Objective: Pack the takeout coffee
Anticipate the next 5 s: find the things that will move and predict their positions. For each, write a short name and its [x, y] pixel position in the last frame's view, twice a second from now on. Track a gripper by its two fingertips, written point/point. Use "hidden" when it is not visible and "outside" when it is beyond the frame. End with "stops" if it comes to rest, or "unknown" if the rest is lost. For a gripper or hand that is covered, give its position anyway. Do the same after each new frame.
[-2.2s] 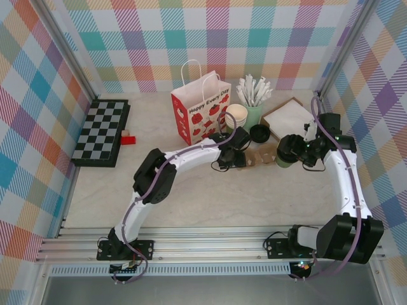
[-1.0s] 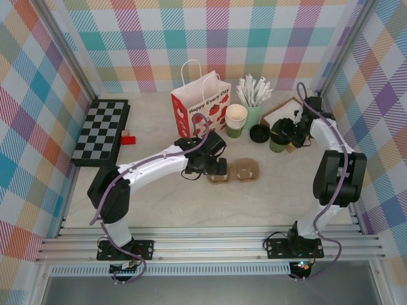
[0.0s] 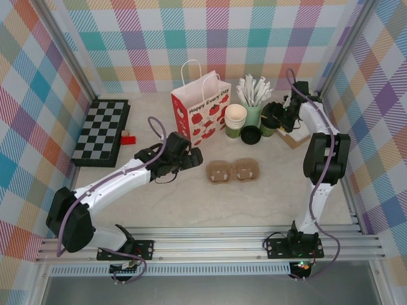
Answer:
red and white paper bag: [201, 108] [201, 108] [201, 108] [200, 108] [191, 123] [185, 141] [183, 146] [181, 145] [181, 144] [181, 145] [187, 148]
brown cardboard cup carrier: [233, 171] [233, 171] [233, 171] [233, 171] [233, 171] [233, 171] [233, 171] [233, 171] [240, 169] [250, 165] [260, 154]
robot's left gripper: [174, 163]/[196, 157] [161, 156]/[182, 146] [167, 112]/[184, 100] [176, 109]/[180, 107] [166, 115]/[166, 115] [153, 144]/[156, 142] [138, 144]/[160, 130] [133, 145]/[154, 130] [129, 140]/[151, 127] [141, 116]/[164, 114] [175, 115]/[175, 115]
robot's right gripper: [264, 116]/[278, 126] [268, 113]/[285, 124] [279, 132]/[299, 143] [270, 144]/[289, 153] [245, 156]/[265, 161] [228, 169]/[243, 171] [226, 175]/[240, 175] [227, 173]/[239, 172] [230, 174]/[237, 173] [240, 173]/[242, 173] [268, 158]/[270, 158]

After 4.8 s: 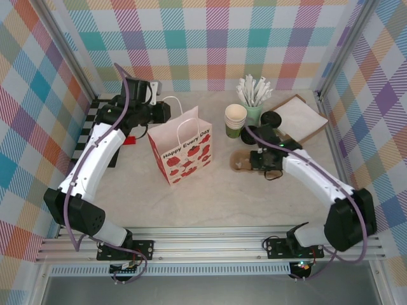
red and white paper bag: [181, 145] [196, 152] [204, 155] [203, 155] [200, 157] [201, 158] [207, 157] [215, 155] [218, 154] stops
brown cardboard cup carrier: [256, 162] [266, 143] [266, 122] [235, 111] [213, 122] [212, 138] [213, 148] [218, 151] [220, 146] [220, 143] [218, 142]
robot's left gripper: [165, 112]/[169, 111] [187, 122]/[187, 122] [198, 129]/[198, 129] [193, 129]/[193, 129] [190, 127]/[190, 127] [187, 125]/[187, 125] [196, 119]/[197, 119] [199, 118]/[205, 117] [181, 121]/[196, 125] [199, 134]/[211, 152] [221, 143]/[226, 152]
robot's right gripper: [256, 164]/[258, 164] [271, 147]/[273, 148] [278, 126]/[280, 127] [231, 102]/[232, 102] [212, 123]/[213, 124] [212, 137]/[213, 137] [214, 151]/[216, 151] [219, 152]/[221, 152] [221, 148]/[223, 148] [221, 145]/[223, 145] [219, 145]/[221, 145]

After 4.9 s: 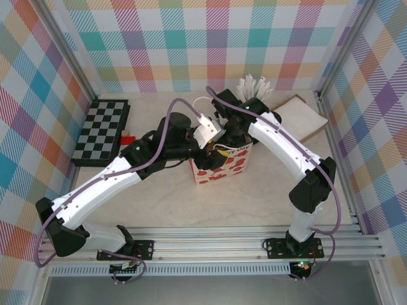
red and white paper bag: [219, 152] [217, 152] [216, 155] [215, 156] [215, 156] [215, 156] [214, 156] [212, 157] [211, 158] stops
brown cardboard cup carrier: [219, 142] [217, 143] [215, 144] [216, 145] [217, 145] [218, 146] [218, 146] [217, 148] [215, 150] [214, 152] [214, 154]
robot's left gripper: [218, 140]/[228, 155] [224, 155]/[224, 155] [227, 156]/[228, 158] [177, 123]/[198, 133] [177, 132]/[194, 131] [175, 137]/[188, 135] [182, 137]/[183, 137] [181, 140]/[181, 140] [171, 132]/[187, 133] [181, 120]/[188, 120] [189, 115]/[189, 115]
robot's right gripper: [219, 145]/[221, 145] [218, 145]/[220, 145] [218, 148]/[220, 148] [218, 150]/[220, 150] [218, 149]/[220, 149] [218, 149]/[220, 149] [220, 149]/[221, 149] [221, 149]/[223, 149] [217, 152]/[219, 151] [216, 153]/[217, 153] [217, 160]/[219, 159]

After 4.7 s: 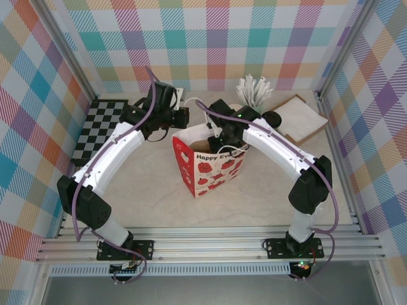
brown cardboard cup carrier: [214, 152] [214, 157] [213, 160] [212, 160] hidden hidden hidden hidden hidden hidden hidden
robot's left gripper: [186, 116]/[186, 116] [192, 115]/[192, 115] [192, 115]/[195, 115] [168, 119]/[185, 122] [205, 145]/[217, 160] [222, 155]/[224, 158] [222, 153]/[226, 160] [157, 110]/[180, 113] [193, 103]/[203, 107] [196, 106]/[196, 106] [191, 106]/[191, 106]
robot's right gripper: [216, 154]/[218, 154] [216, 162]/[217, 161] [215, 165]/[217, 165] [214, 166]/[216, 165] [214, 169]/[215, 168] [214, 168]/[216, 168] [216, 171]/[218, 171] [218, 175]/[219, 175] [216, 176]/[218, 176] [217, 176]/[218, 175] [215, 179]/[220, 177]

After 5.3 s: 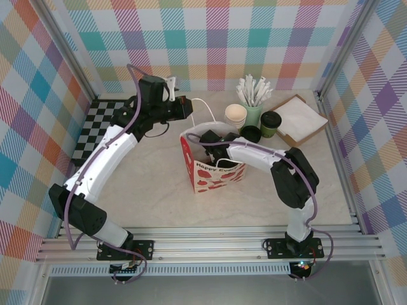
red and white paper bag: [212, 157] [218, 159] [218, 160] [218, 161] [219, 161] [214, 158] [217, 156] [222, 162] [231, 171] [239, 171] [240, 167]
robot's left gripper: [192, 106]/[192, 106] [192, 107]/[192, 107] [193, 108]/[193, 108] [194, 108]/[194, 108] [195, 109]/[195, 109] [199, 110]/[199, 110] [200, 113]/[200, 113] [198, 113]/[198, 113] [199, 119]/[199, 119] [213, 121]/[213, 121] [210, 120]/[210, 120]
robot's right gripper: [213, 179]/[223, 175] [218, 174]/[220, 174] [221, 178]/[221, 178] [219, 178]/[221, 178] [219, 179]/[222, 178] [218, 175]/[220, 174] [212, 171]/[220, 169] [203, 153]/[223, 146] [234, 120]/[259, 123] [220, 120]/[241, 114] [231, 91]/[258, 82]

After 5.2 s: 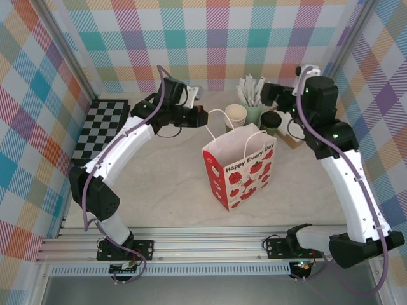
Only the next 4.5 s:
red and white paper bag: [239, 166] [238, 166] [233, 162] [227, 158] [226, 158] [226, 158] [221, 163] stops
brown cardboard cup carrier: hidden hidden hidden [228, 168] [228, 168] [228, 168] [220, 174] [218, 175] hidden hidden
robot's left gripper: [208, 119]/[208, 119] [208, 120]/[208, 120] [209, 116]/[209, 116] [213, 109]/[213, 109] [213, 111]/[213, 111] [212, 112]/[212, 112] [213, 112]/[213, 112] [213, 114]/[213, 114] [185, 112]/[206, 114] [168, 134]/[191, 131]
robot's right gripper: [266, 86]/[294, 89] [268, 144]/[284, 156] [257, 147]/[267, 155] [248, 157]/[256, 161] [248, 158]/[260, 163] [247, 158]/[263, 162] [240, 159]/[261, 157] [238, 161]/[258, 156] [241, 155]/[263, 149] [248, 137]/[272, 135]

